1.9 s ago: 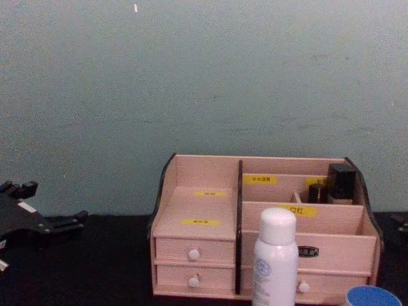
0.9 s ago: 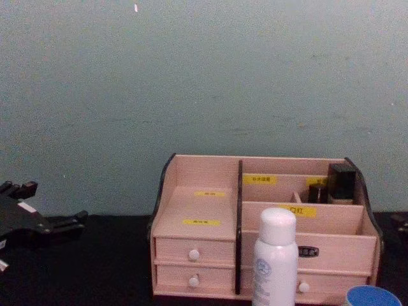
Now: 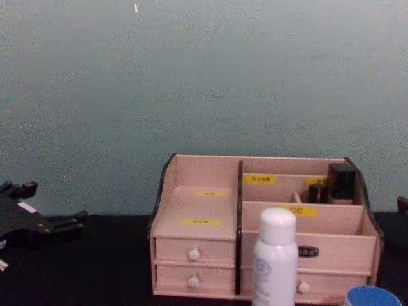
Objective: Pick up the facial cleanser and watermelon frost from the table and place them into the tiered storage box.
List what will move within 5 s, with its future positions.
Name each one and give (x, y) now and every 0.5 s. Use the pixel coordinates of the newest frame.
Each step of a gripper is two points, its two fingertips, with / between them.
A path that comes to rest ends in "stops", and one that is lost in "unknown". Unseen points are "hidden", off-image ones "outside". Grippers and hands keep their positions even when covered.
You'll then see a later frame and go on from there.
robot's right gripper: (404, 205)/outside (382, 213)/outside (334, 269)/(365, 230) (297, 292)/(326, 255) (269, 282)/(300, 248) (257, 270)/(290, 239) (255, 271)/(288, 241) (251, 276)/(283, 246) (251, 276)/(284, 246) (253, 274)/(281, 248) (257, 269)/(277, 251)

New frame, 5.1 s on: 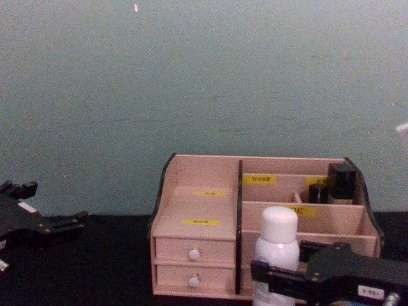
white spray bottle: (276, 269) (280, 260) (285, 208) (286, 152) (282, 139) (280, 148) (281, 163) (282, 172) (281, 177) (278, 180) (277, 180)
robot's right gripper: (257, 269)/(277, 251) (259, 264)/(278, 245) (268, 204)/(286, 189) (270, 124)/(292, 115) (268, 125)/(291, 117) (263, 139)/(286, 131) (266, 157)/(288, 148) (267, 170)/(289, 161) (267, 170)/(289, 161) (263, 171)/(292, 159) (260, 171)/(297, 156)

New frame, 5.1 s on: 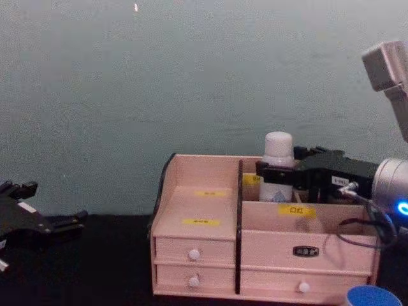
robot's right gripper: (260, 169)/(297, 153) (279, 158)/(316, 138) (324, 171)/(357, 147) (353, 241)/(382, 209) (357, 289)/(385, 254) (356, 305)/(384, 270) outside/(385, 278) outside/(386, 286) outside/(384, 289) stops

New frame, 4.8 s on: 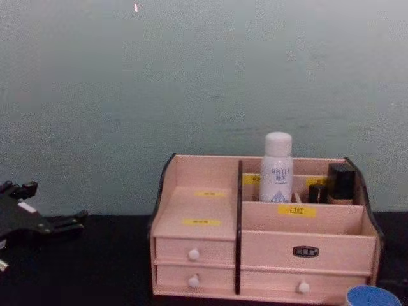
clear jar with blue lid: (370, 305) (370, 304) (369, 305) (354, 301) (303, 241) (259, 195) (227, 178) (209, 181) (207, 188) (208, 190) (207, 193)
robot's right gripper: outside/(385, 289) outside/(380, 293) outside/(379, 294) (346, 302)/(364, 276) (293, 232)/(312, 211) (244, 182)/(266, 165) (209, 167)/(233, 152) (193, 172)/(218, 160) (193, 178)/(218, 167) (194, 181)/(219, 170) (194, 181)/(219, 170)

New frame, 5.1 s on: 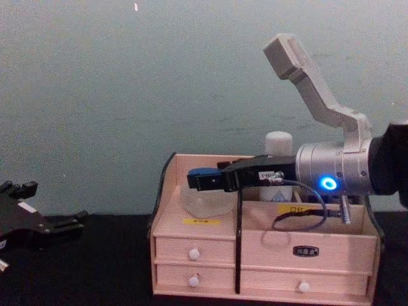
robot's right gripper: (192, 182)/(220, 169) (189, 183)/(224, 167) (203, 162)/(237, 145) (277, 203)/(304, 175) (390, 169)/outside outside (401, 235)/outside stops

